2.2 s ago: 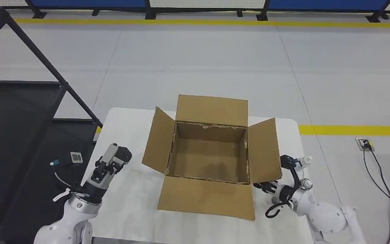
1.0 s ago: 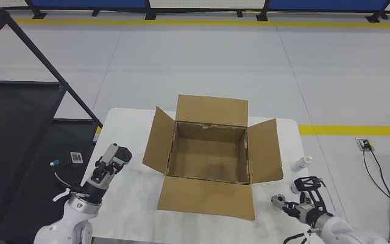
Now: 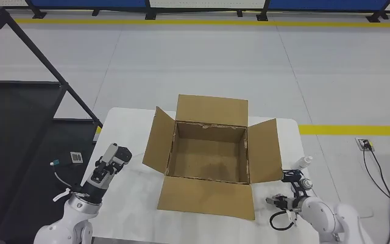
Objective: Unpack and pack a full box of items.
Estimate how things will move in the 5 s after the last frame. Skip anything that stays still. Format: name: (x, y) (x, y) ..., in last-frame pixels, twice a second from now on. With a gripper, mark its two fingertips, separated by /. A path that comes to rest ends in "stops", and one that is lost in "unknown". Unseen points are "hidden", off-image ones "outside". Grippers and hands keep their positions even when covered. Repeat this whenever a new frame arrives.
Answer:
small metal cylinder: (277, 199) (278, 199) (289, 191) (295, 165) (219, 164) hidden hidden hidden hidden hidden hidden
robot's right gripper: (265, 201)/(297, 199) (271, 196)/(285, 196) (283, 191)/(291, 192) (290, 155)/(300, 153) (210, 160)/(219, 154) (193, 152)/(201, 147) (193, 152)/(201, 147) (193, 152)/(201, 147) (194, 152)/(201, 148) (193, 153)/(201, 150) (189, 160)/(204, 154)

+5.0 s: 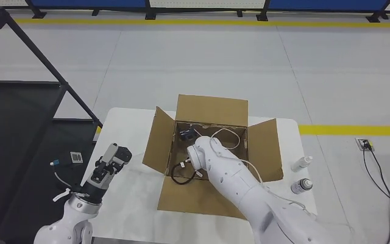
spray can: (302, 186) (302, 186) (302, 186) (302, 186) (302, 186) (302, 186) (302, 186) (302, 186) (310, 178) (294, 151) (250, 127)
robot's right gripper: (189, 160)/(204, 154) (178, 154)/(207, 143) (173, 142)/(207, 132) (242, 158)/(287, 161) (298, 188)/(338, 211) (291, 179)/(325, 199) (291, 179)/(315, 194) (293, 178)/(314, 192) (305, 180)/(315, 186) (303, 145)/(316, 150) (217, 124)/(229, 122)

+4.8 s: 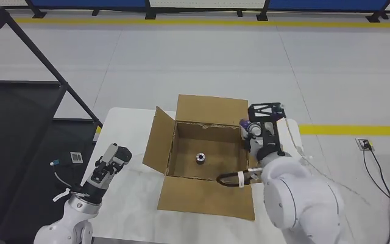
spray can: (250, 127) hidden hidden hidden hidden (214, 151) stops
clear bottle with white cap: (301, 163) (301, 163) (301, 163) (301, 163) (301, 163) (301, 163) (301, 163) (301, 163) (301, 163) (301, 162) (306, 144)
robot's right gripper: (244, 129)/(257, 129) (208, 139)/(218, 136) (209, 151)/(220, 148) (207, 147)/(224, 143) (243, 144)/(286, 146) (296, 160)/(337, 181) (287, 153)/(323, 172) (292, 152)/(317, 168) (296, 151)/(313, 163) (299, 154)/(307, 159) (313, 137)/(321, 143)

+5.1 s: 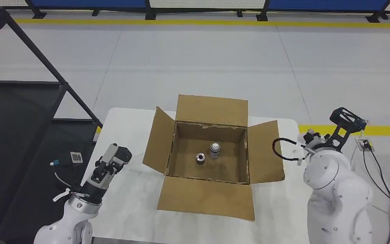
clear bottle with white cap: (308, 140) (238, 130) (226, 150) (217, 166) stops
robot's left gripper: (126, 150)/(113, 145) (126, 150)/(113, 145) (126, 150)/(113, 145) (126, 150)/(113, 145) (126, 150)/(113, 145) (125, 152)/(118, 145) (150, 159)/(156, 153) (173, 162)/(184, 158) (185, 167)/(198, 161) (188, 167)/(200, 157) (188, 166)/(200, 154)
robot's right gripper: (310, 131)/(319, 136) (232, 124)/(242, 122) (212, 152)/(219, 147) (210, 160)/(221, 154) (204, 163)/(228, 150) (200, 160)/(233, 145) (213, 150)/(244, 143) (276, 143)/(288, 147) (261, 150)/(261, 148) (229, 146)/(235, 144) (212, 146)/(224, 143)

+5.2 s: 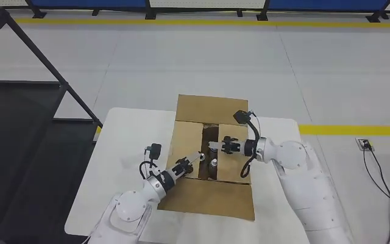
cardboard box: (209, 157) (209, 157) (209, 157) (209, 157) (209, 157) (210, 152) (210, 146) (210, 151) (209, 156) stops
robot's left gripper: (188, 165)/(199, 152) (187, 163)/(198, 149) (163, 161)/(165, 149) (146, 195)/(148, 181) (160, 207)/(168, 197) (168, 199)/(169, 187) (172, 180)/(167, 163) (168, 162)/(164, 141) (168, 155)/(171, 132) (171, 152)/(175, 130) (172, 150)/(180, 130)
robot's right gripper: (208, 145)/(224, 142) (208, 142)/(225, 142) (212, 139)/(229, 138) (230, 116)/(241, 126) (245, 100)/(256, 117) (241, 98)/(247, 115) (247, 96)/(249, 111) (252, 102)/(251, 111) (241, 117)/(246, 124) (225, 125)/(234, 141) (226, 126)/(231, 144)

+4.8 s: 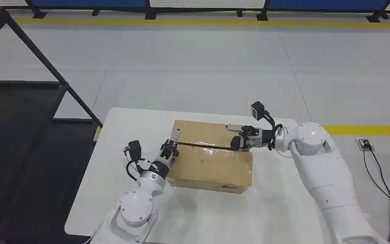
clear tape strip: (144, 156) (144, 156) (144, 156) (144, 156) (144, 156) (144, 155) (144, 153) (143, 148) (139, 140) (138, 133) (140, 128)
robot's left gripper: (171, 151)/(178, 130) (172, 150)/(179, 128) (141, 137)/(130, 114) (133, 138)/(118, 114) (141, 168)/(133, 145) (154, 169)/(147, 144) (160, 155)/(147, 131) (145, 147)/(126, 126) (135, 141)/(113, 121) (132, 134)/(110, 116) (141, 130)/(124, 112)
robot's right gripper: (227, 125)/(232, 144) (224, 129)/(230, 146) (226, 135)/(232, 149) stops

